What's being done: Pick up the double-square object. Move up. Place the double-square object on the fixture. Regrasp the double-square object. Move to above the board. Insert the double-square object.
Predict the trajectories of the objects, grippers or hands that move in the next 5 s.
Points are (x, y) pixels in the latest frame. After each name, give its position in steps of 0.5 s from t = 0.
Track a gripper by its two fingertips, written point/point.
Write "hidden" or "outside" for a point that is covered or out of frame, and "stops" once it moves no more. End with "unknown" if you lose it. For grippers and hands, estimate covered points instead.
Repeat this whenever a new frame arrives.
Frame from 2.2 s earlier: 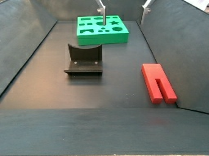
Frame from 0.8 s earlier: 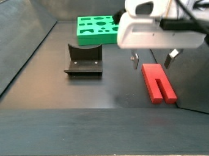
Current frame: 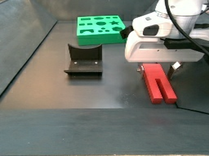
red double-square object: (158, 82) (150, 84) (146, 85) (146, 85) (146, 84) (149, 76) (154, 63) (159, 47) (160, 33) (141, 27) (123, 24)
gripper: (142, 78)/(167, 77) (130, 85)/(155, 84) (136, 85)/(147, 85) (136, 85)/(147, 85) (136, 85)/(147, 85) (139, 76)/(151, 76) (141, 66)/(154, 65) (145, 51)/(159, 51) (150, 35)/(165, 35) (130, 28)/(144, 29) (114, 26)/(127, 27)

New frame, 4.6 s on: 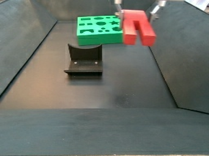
red double-square object: (137, 25) (120, 24) (107, 19) (94, 15) (85, 14) (85, 21) (86, 42) (85, 49) stops
gripper: (127, 28)/(141, 29) (111, 26)/(124, 27) (98, 23)/(110, 25) (87, 16)/(100, 17) (78, 15)/(91, 15) (78, 17)/(91, 17) (79, 38)/(90, 38) (79, 49)/(90, 49) (75, 49)/(94, 49) (70, 38)/(95, 39) (67, 19)/(94, 19)

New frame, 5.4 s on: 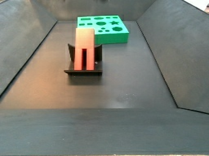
red double-square object: (85, 49) (85, 49) (85, 49) (85, 49) (85, 49) (85, 49) (85, 49) (84, 48) (83, 47) (82, 46) (72, 29)
gripper: outside outside outside outside outside outside outside (69, 11)/(96, 9) (72, 31)/(96, 29) (80, 39)/(90, 38) (68, 20)/(79, 20)

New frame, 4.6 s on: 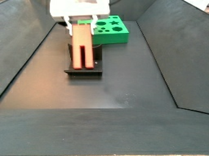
red double-square object: (82, 46) (69, 25) (59, 5) hidden hidden hidden hidden hidden hidden hidden hidden
gripper: (77, 36)/(88, 36) (65, 15)/(77, 15) outside outside outside outside outside outside outside outside outside

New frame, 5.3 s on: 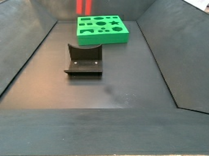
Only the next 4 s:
red double-square object: hidden hidden (86, 7) (87, 8) (87, 10) (86, 12) (89, 12) (89, 17) (88, 20)
gripper: outside outside outside outside/(92, 1) outside/(91, 1) (82, 1)/(90, 2) (84, 2)/(93, 2) (85, 5)/(93, 5) (83, 11)/(91, 11)

